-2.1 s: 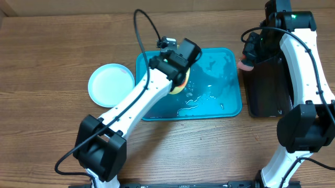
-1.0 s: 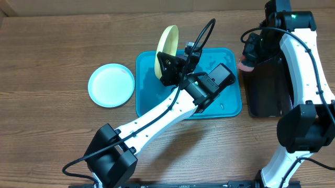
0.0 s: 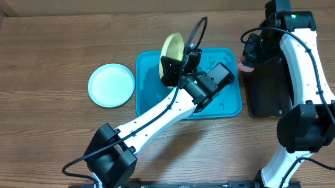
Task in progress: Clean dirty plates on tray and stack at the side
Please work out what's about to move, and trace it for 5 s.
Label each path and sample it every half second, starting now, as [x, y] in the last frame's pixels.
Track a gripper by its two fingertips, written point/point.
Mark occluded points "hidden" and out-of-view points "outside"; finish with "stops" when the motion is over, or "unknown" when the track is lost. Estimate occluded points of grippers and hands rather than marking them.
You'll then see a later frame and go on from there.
yellow plate: [172, 61] [167, 72] [156, 82] [125, 84] [119, 85] [114, 86] [112, 86] stops
pink and green sponge: [247, 64] [247, 65] [247, 65] [247, 65] [247, 66] [247, 66] [247, 66] [247, 66] [266, 67] [261, 79] [261, 81]
robot's left gripper: [163, 59]/[163, 59] [160, 81]/[160, 81] [132, 77]/[132, 77] [97, 99]/[98, 99] [97, 103]/[97, 102] [101, 104]/[101, 104] [93, 109]/[100, 98] [102, 94]/[113, 86] [138, 83]/[156, 81] [141, 83]/[159, 82] [141, 84]/[159, 83]
robot's right gripper: [247, 62]/[247, 62] [247, 63]/[247, 63] [247, 63]/[247, 63] [247, 63]/[247, 63] [247, 63]/[247, 63] [247, 64]/[247, 64] [247, 64]/[247, 64] [247, 64]/[247, 64] [266, 64]/[267, 65] [261, 77]/[262, 78] [263, 81]/[268, 83]

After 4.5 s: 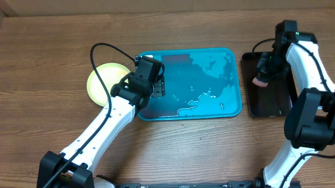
robot's left gripper: [141, 83]/[159, 82] [141, 84]/[159, 83] [135, 79]/[162, 78] [134, 75]/[162, 73] [134, 75]/[162, 73] [134, 75]/[162, 73] [134, 75]/[162, 73] [134, 75]/[162, 73] [134, 75]/[162, 73] [134, 75]/[162, 73] [135, 62]/[163, 61]
robot's right gripper: [261, 77]/[262, 78] [263, 81]/[268, 83] [261, 55]/[286, 62] [282, 55]/[316, 61] [280, 60]/[314, 67] [274, 53]/[311, 54] [244, 80]/[277, 72] [231, 107]/[259, 99] [229, 113]/[255, 104] stops

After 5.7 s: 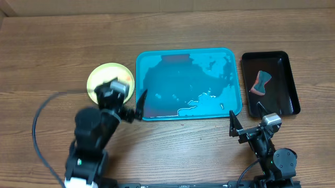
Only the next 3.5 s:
robot's left gripper: [117, 79]/[145, 90] [102, 100]/[131, 107] [104, 106]/[132, 113] [102, 108]/[130, 113] stops

